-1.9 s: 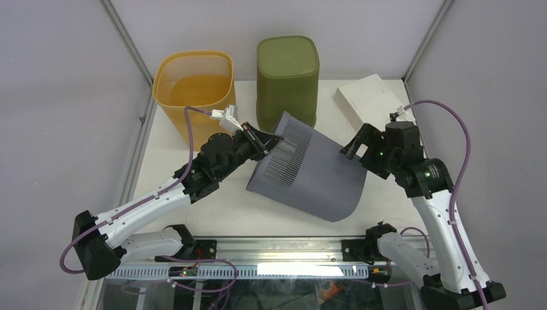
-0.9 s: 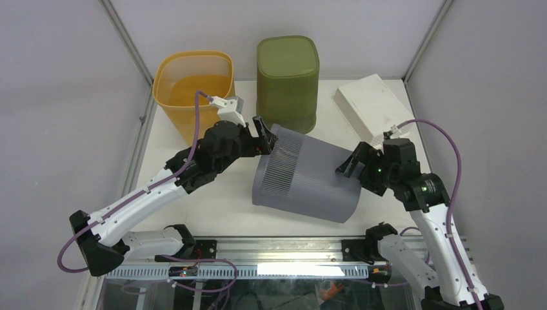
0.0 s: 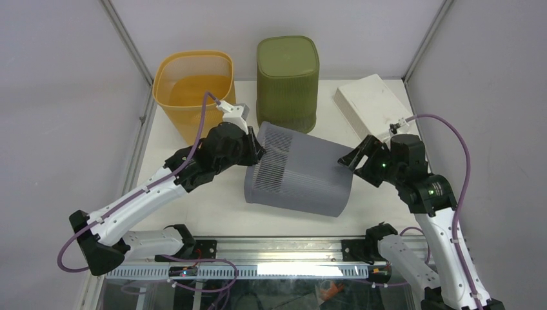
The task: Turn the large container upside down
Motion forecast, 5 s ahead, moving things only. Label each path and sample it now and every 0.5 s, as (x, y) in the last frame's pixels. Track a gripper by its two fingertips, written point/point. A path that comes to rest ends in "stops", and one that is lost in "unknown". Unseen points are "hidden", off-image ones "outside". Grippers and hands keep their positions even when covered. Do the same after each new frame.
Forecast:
gray bin: (298, 170) (298, 170) (298, 170) (297, 170) (298, 166) (303, 160) (306, 154) (310, 148) (328, 142) (355, 140) (372, 143)
robot's left gripper: (262, 151)/(265, 151) (264, 150)/(267, 150) (247, 135)/(259, 135) (244, 150)/(258, 150) (249, 149)/(254, 149) (251, 145)/(256, 145) (266, 146)/(270, 146) (267, 155)/(272, 156) (276, 155)/(282, 156) (309, 135)/(327, 141) (336, 163)/(350, 175)
robot's right gripper: (340, 160)/(354, 170) (343, 144)/(353, 150) (340, 160)/(358, 171) (333, 163)/(350, 174) (331, 159)/(346, 169) (338, 134)/(352, 142) (326, 114)/(338, 121) (319, 103)/(332, 112) (349, 97)/(370, 106) (371, 103)/(396, 113) (364, 104)/(389, 114)

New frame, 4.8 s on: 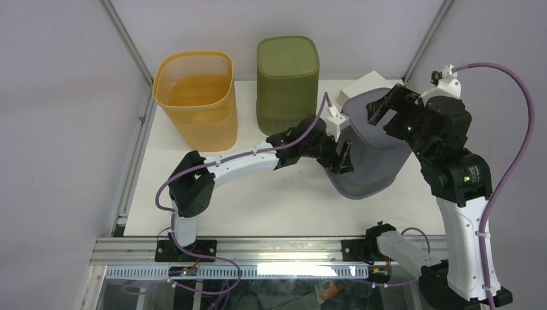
gray bin: (371, 143) (374, 142) (377, 141) (401, 145) (415, 149) stops
orange bin: (199, 101) (199, 101) (199, 101) (199, 101) (199, 101) (199, 101) (204, 106) (212, 116) (252, 143) (277, 161) (283, 165)
robot's left gripper: (338, 156)/(353, 167) (288, 143)/(305, 151) (249, 155)/(270, 157) (244, 154)/(266, 156) (239, 112)/(265, 114) (204, 73)/(232, 68) (224, 87)/(234, 87) (226, 94)/(227, 94) (241, 125)/(242, 125) (251, 140)/(251, 139) (238, 157)/(248, 151)
robot's right gripper: (370, 104)/(396, 115) (340, 111)/(362, 116) (310, 121)/(333, 125) (343, 125)/(363, 136) (323, 122)/(345, 129) (300, 132)/(322, 134) (305, 138)/(327, 140) (303, 141)/(326, 143) (326, 123)/(350, 128) (320, 139)/(344, 144) (321, 154)/(344, 161)

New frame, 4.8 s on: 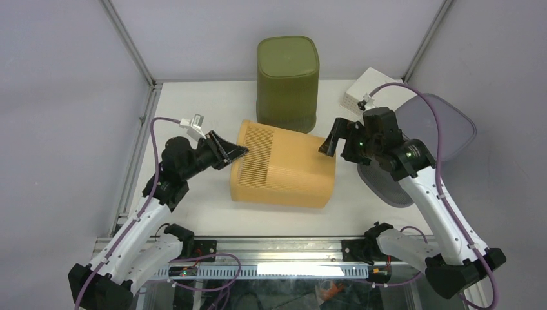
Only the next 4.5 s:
orange bin: (283, 165) (282, 165) (281, 165) (281, 163) (284, 159) (298, 150) (300, 146) (295, 149) stops
robot's left gripper: (244, 151)/(247, 148) (228, 140)/(241, 135) (230, 147)/(241, 144) (235, 145)/(237, 145) (236, 143)/(238, 142) (241, 143)/(245, 142) (247, 149)/(254, 147) (245, 150)/(254, 148) (219, 131)/(243, 127) (207, 127)/(232, 118)
robot's right gripper: (321, 149)/(344, 155) (317, 157)/(339, 165) (312, 154)/(332, 162) (311, 152)/(329, 161) (314, 144)/(332, 153) (316, 115)/(333, 123) (287, 111)/(303, 117) (294, 111)/(314, 114) (351, 120)/(383, 123) (349, 107)/(381, 112)

